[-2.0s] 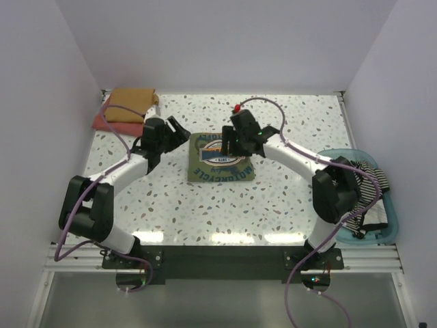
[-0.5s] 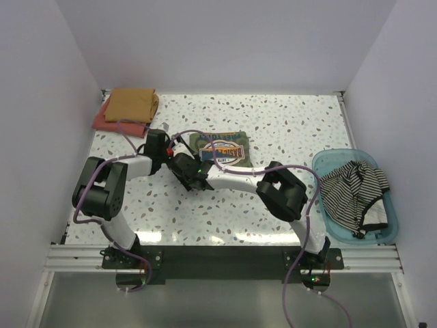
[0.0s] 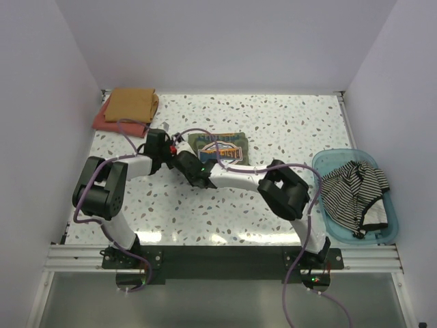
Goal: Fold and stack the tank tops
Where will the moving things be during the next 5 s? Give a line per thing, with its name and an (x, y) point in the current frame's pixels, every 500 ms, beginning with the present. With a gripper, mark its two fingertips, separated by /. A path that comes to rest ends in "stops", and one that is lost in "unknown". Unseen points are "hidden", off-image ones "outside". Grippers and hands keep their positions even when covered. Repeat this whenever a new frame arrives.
green printed tank top: (218, 156) (223, 154) (223, 154) (223, 154) (223, 154) (223, 154) (222, 153) (209, 142) (184, 122) (162, 104) (146, 93)
robot's left gripper: (184, 161)/(196, 154) (187, 162)/(198, 154) (189, 173)/(198, 158) (198, 176)/(203, 158) (201, 167)/(206, 149) (198, 159)/(204, 148) (199, 154)/(201, 152) (190, 139)/(191, 139) (165, 105)/(165, 105) (148, 85)/(148, 85) (132, 72)/(132, 72)
robot's right gripper: (196, 176)/(198, 174) (203, 165)/(205, 164) (203, 167)/(204, 166) (202, 167)/(204, 166) (203, 169)/(204, 169) (204, 168)/(205, 167) (203, 169)/(205, 168) (200, 162)/(220, 158) (212, 151)/(232, 149) (203, 150)/(222, 148) (200, 146)/(218, 144)

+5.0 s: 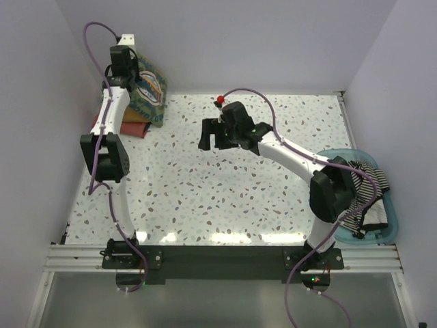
green printed tank top: (146, 92) (139, 101) (138, 104) stops
black and white striped tank top: (355, 196) (355, 196) (355, 196) (355, 196) (355, 196) (354, 195) (350, 186) (348, 144) (257, 129) (224, 148) (224, 148)
robot's left gripper: (132, 72)/(132, 72) (111, 87)/(117, 86) (108, 93)/(120, 88) (199, 119)/(213, 118) (213, 140)/(226, 143) (214, 154)/(226, 157) (214, 155)/(225, 159) (199, 132)/(211, 134) (166, 127)/(182, 123) (184, 181)/(195, 178) (197, 193)/(209, 190)
robot's right gripper: (200, 146)/(218, 144) (199, 150)/(217, 148) (207, 150)/(225, 147) (288, 147)/(313, 156) (344, 180)/(361, 198) (334, 188)/(345, 201) (347, 181)/(347, 181) (354, 101)/(354, 101) (226, 126)/(234, 126) (245, 167)/(263, 168) (249, 161)/(264, 163)

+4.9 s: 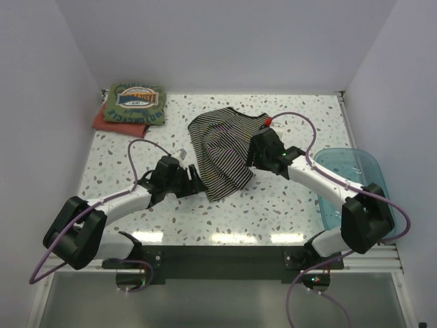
black and white striped tank top: (224, 148) (224, 148) (218, 148) (211, 150) (208, 150) (211, 133) (215, 123) (218, 115) (216, 83) (240, 140) (250, 146)
robot's left gripper: (196, 192)/(207, 189) (208, 194)/(214, 191) (175, 173)/(175, 173) (161, 172)/(161, 172) (157, 169)/(157, 169) (157, 139)/(157, 139) (146, 92)/(146, 92) (167, 48)/(167, 48) (149, 22)/(149, 22) (178, 192)/(183, 187) (181, 176)/(188, 172)
robot's right gripper: (249, 161)/(265, 164) (250, 166)/(264, 169) (245, 169)/(258, 171) (239, 174)/(250, 176) (237, 172)/(244, 173) (256, 133)/(256, 133) (295, 93)/(295, 93) (273, 59)/(273, 59) (285, 54)/(285, 54) (276, 190)/(291, 195) (270, 184)/(284, 188)

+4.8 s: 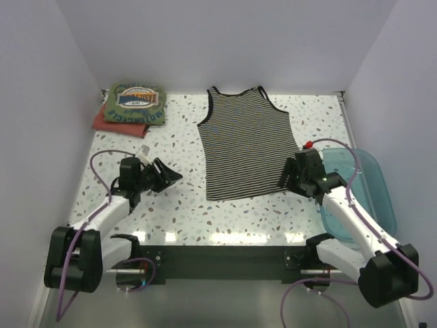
black and white striped tank top: (250, 146) (250, 146) (250, 146) (250, 147) (250, 147) (250, 147) (250, 147) (242, 149) (217, 155) (224, 154) (228, 156)
robot's left gripper: (175, 181)/(181, 176) (188, 149)/(195, 145) (194, 130)/(201, 126) (195, 127)/(202, 124) (196, 127)/(201, 125) (194, 130)/(200, 127) (199, 129)/(202, 128) (195, 130)/(195, 130) (162, 133)/(162, 133) (189, 118)/(189, 118) (204, 128)/(204, 128)
robot's right gripper: (278, 183)/(293, 189) (227, 186)/(237, 186) (207, 189)/(212, 188) (205, 198)/(210, 197) (214, 199)/(214, 199) (215, 197)/(215, 197) (214, 196)/(214, 196) (211, 197)/(211, 197) (179, 203)/(179, 203) (210, 197)/(210, 197) (223, 204)/(223, 204)

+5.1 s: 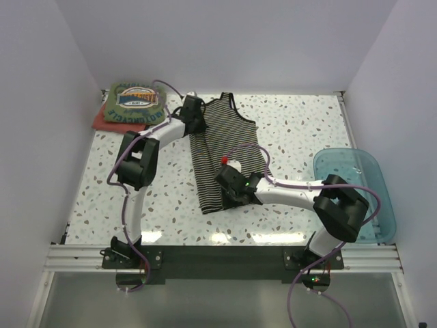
black and white striped tank top: (229, 156) (229, 156) (224, 159) (219, 163) stops
robot's left gripper: (205, 128)/(205, 128) (203, 124)/(205, 123) (193, 130)/(193, 130) (190, 126)/(193, 125) (202, 115)/(211, 112) (246, 173)/(254, 175) (251, 193)/(260, 197) (251, 210)/(259, 214) (254, 212)/(254, 212) (242, 215)/(242, 215) (238, 212)/(238, 212)
robot's right gripper: (223, 204)/(223, 204) (227, 194)/(232, 194) (209, 204)/(212, 204) (184, 217)/(188, 216) (236, 143)/(243, 145) (252, 136)/(257, 138) (252, 139)/(255, 140) (254, 140)/(255, 140) (253, 139)/(256, 140) (255, 142)/(259, 143) (255, 139)/(257, 140)

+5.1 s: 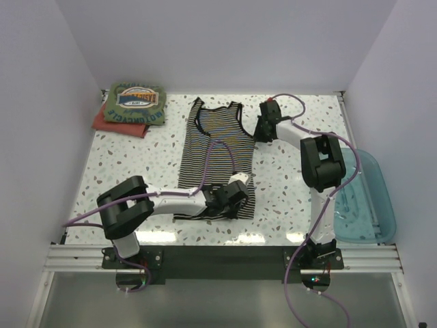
black and white striped tank top: (218, 164) (221, 169) (223, 171) (223, 172) (223, 172) (223, 172) (223, 172) (226, 174) (230, 175) (224, 175) (220, 177)
robot's left gripper: (236, 212)/(236, 212) (235, 224)/(236, 224) (245, 224)/(255, 231) (244, 229)/(247, 231) (246, 231)/(246, 231) (248, 226)/(256, 231) (251, 229)/(252, 230) (254, 229)/(254, 229) (241, 224)/(241, 224) (222, 224)/(222, 224) (213, 228)/(213, 228)
robot's right gripper: (256, 140)/(256, 140) (263, 151)/(263, 151) (266, 155)/(266, 155) (264, 153)/(268, 154) (265, 154)/(267, 155) (266, 154)/(266, 154) (265, 153)/(265, 153) (272, 154)/(272, 154) (272, 150)/(272, 150) (238, 141)/(238, 141) (232, 145)/(232, 145)

